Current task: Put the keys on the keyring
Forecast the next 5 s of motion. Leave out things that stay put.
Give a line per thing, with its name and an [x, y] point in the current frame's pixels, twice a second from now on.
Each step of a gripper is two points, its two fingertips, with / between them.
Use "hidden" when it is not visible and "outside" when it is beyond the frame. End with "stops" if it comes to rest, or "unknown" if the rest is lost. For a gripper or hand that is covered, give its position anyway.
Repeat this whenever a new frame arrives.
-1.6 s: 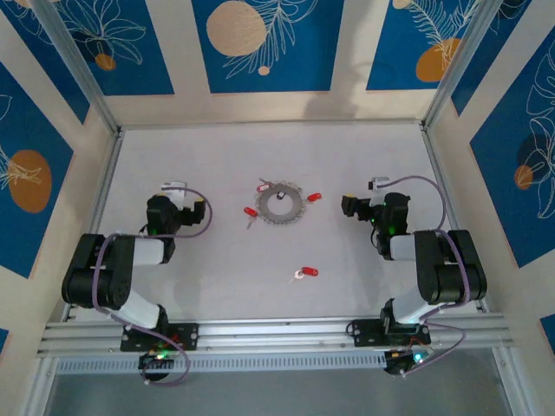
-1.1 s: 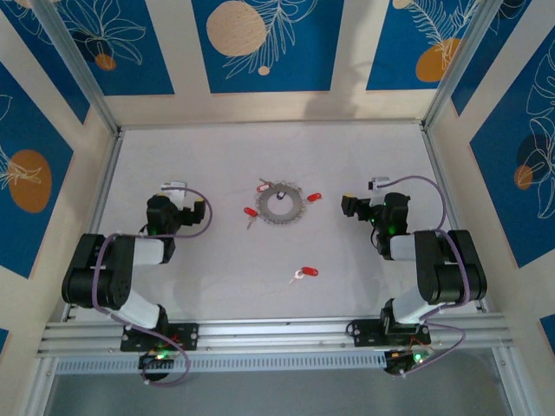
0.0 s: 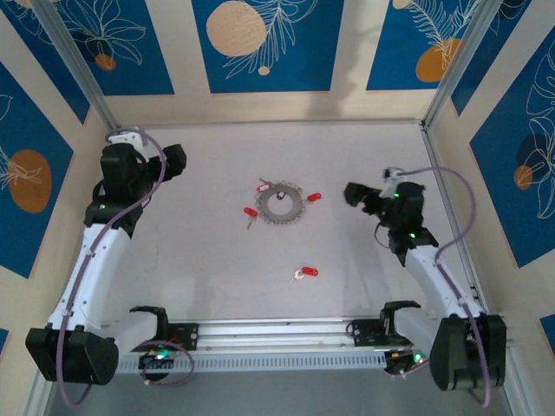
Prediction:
large metal keyring with tagged keys: [280, 203] [280, 203] [280, 203] [280, 203] [280, 203] [279, 203] [277, 204] [272, 213] [269, 228] [268, 239] [267, 246]
robot's left gripper: [146, 160]/[177, 150] [183, 199]/[209, 191] [185, 202]/[210, 194] [189, 208]/[214, 198] [190, 208]/[214, 198] [191, 209]/[215, 199] [193, 209]/[217, 199] [212, 197]/[231, 201] [238, 204]/[244, 217] [258, 218]/[260, 227] [262, 224]/[262, 226]
robot's right gripper: [350, 184]/[376, 189] [300, 215]/[308, 216] [298, 221]/[302, 222] [292, 216]/[297, 219] [292, 217]/[296, 219] [291, 218]/[292, 218] [291, 218]/[292, 218] [281, 210]/[281, 210] [277, 217]/[278, 216] [268, 220]/[268, 219] [263, 225]/[264, 224]

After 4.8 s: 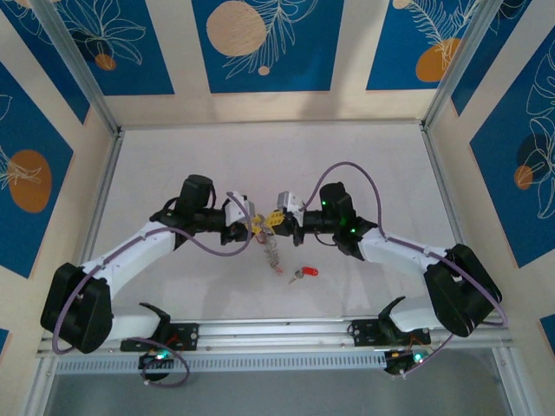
large metal keyring with tagged keys: [268, 245] [266, 247] [264, 248] [256, 251] [254, 251] [261, 250] [261, 253] [260, 248] [262, 248] stops
robot's left gripper: [260, 222]/[261, 230] [262, 228]/[262, 228] [259, 234]/[259, 234] [259, 238]/[259, 238] [257, 238]/[257, 238] [259, 236]/[259, 236] stops
robot's right gripper: [265, 222]/[265, 222] [264, 226]/[265, 224] [272, 238]/[272, 231] [265, 239]/[265, 234] [263, 241]/[263, 234] [263, 242]/[264, 236] [266, 244]/[267, 237] [267, 251]/[268, 240] [267, 241]/[270, 230] [265, 239]/[266, 233] [265, 236]/[265, 235]

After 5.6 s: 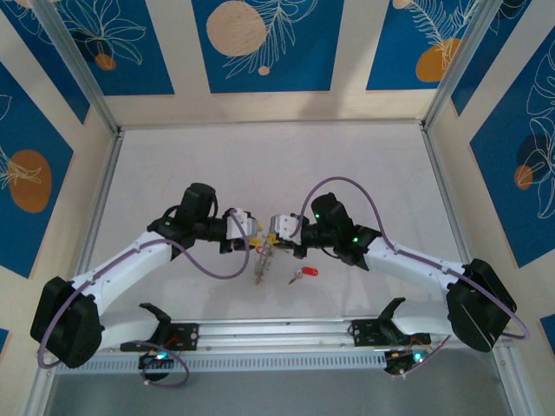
large metal keyring with tagged keys: [265, 254] [264, 254] [264, 253] [265, 252] [264, 253] [263, 254] [262, 253] [260, 252] [257, 251] stops
robot's left gripper: [262, 231]/[262, 241] [263, 232]/[263, 239] [264, 239]/[264, 239] [264, 237]/[264, 237] [265, 239]/[265, 239] [261, 239]/[261, 239] [255, 228]/[256, 239] [260, 231]/[260, 233] [251, 234]/[251, 234] [248, 235]/[248, 235] [251, 227]/[250, 240]
robot's right gripper: [269, 238]/[269, 237] [267, 239]/[267, 239] [267, 240]/[268, 238] [271, 245]/[273, 232] [270, 244]/[272, 235] [264, 239]/[264, 238] [266, 235]/[266, 234] [263, 235]/[263, 234] [261, 236]/[262, 229] [251, 241]/[252, 233] [252, 236]/[252, 235]

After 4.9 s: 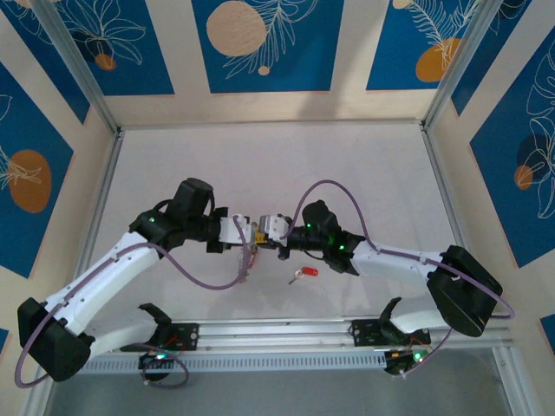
large metal keyring with tagged keys: [250, 250] [262, 254] [258, 255] [258, 255] [258, 252] [258, 253] [259, 253] [278, 236] [321, 207] [339, 196] [339, 203]
robot's left gripper: [249, 233]/[249, 237] [250, 225]/[251, 238] [257, 231]/[257, 239] [259, 235]/[259, 240] [257, 236]/[257, 236] [255, 239]/[255, 239] [257, 231]/[255, 244] [253, 225]/[253, 250] [276, 229]/[279, 245] [301, 260]/[306, 273] [302, 273]/[306, 280]
robot's right gripper: [251, 236]/[251, 235] [263, 239]/[263, 238] [262, 240]/[262, 239] [262, 240]/[262, 239] [262, 237]/[263, 231] [258, 239]/[259, 234] [258, 237]/[259, 236] [281, 223]/[281, 222] [334, 184]/[334, 184] [354, 184]/[354, 184] [354, 194]/[355, 194]

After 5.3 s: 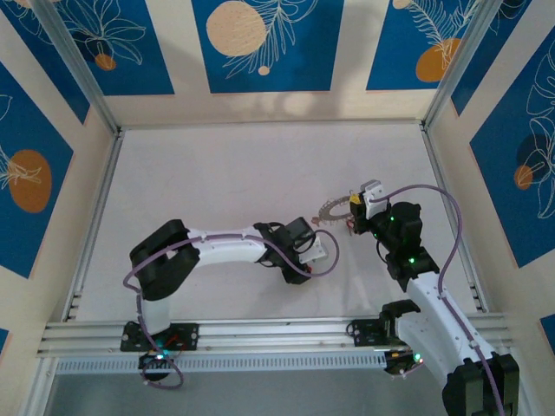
large metal keyring with tagged keys: [341, 209] [344, 212] [344, 212] [341, 212] [332, 215] [304, 239] [286, 255] [280, 258] [275, 262] [276, 260] [279, 257]
key with red tag: [302, 273] [300, 273] [301, 273] [302, 272] hidden [265, 243] [266, 244] stops
robot's left gripper: [302, 270]/[305, 278] [297, 262]/[303, 271] [295, 262]/[301, 270] [296, 263]/[297, 265] [294, 266]/[294, 266] [266, 235]/[266, 235] [268, 233]/[268, 233] [272, 243]/[272, 243] [271, 245]/[271, 245] stops
robot's right gripper: [353, 196]/[354, 196] [353, 195]/[353, 195] [351, 196]/[352, 196] [351, 196]/[351, 195] [348, 198]/[348, 197] [313, 224]/[314, 223] [286, 244]/[286, 243] [280, 245]/[280, 245] [279, 246]/[278, 245] [279, 240]/[279, 240] [276, 236]/[276, 235]

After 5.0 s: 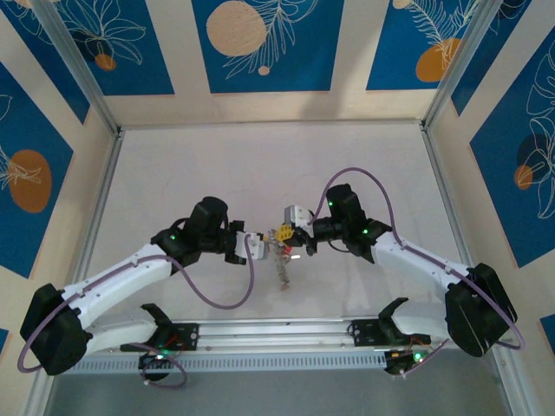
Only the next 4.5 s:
large metal keyring with tagged keys: [279, 257] [272, 263] [266, 265] [260, 268] [254, 270] stops
key with red tag: [266, 248] [265, 249] [240, 237] [215, 225] [191, 213] [191, 221] [191, 229] [192, 236] stops
robot's left gripper: [267, 244]/[267, 244] [266, 246]/[266, 246] [257, 233]/[257, 233] [209, 202]/[209, 202] [192, 212]/[192, 212] [190, 225]/[190, 225] [174, 228]/[184, 227] [171, 228]/[185, 225] [174, 225]/[187, 223] [175, 224]/[188, 222]
robot's right gripper: [276, 236]/[276, 235] [275, 229]/[275, 229] [280, 236]/[280, 233] [253, 258]/[251, 249] [236, 272]/[232, 264] [234, 271]/[230, 264] [235, 272]/[231, 265] [236, 277]/[232, 270] [234, 270]/[232, 267] [233, 274]/[231, 270]

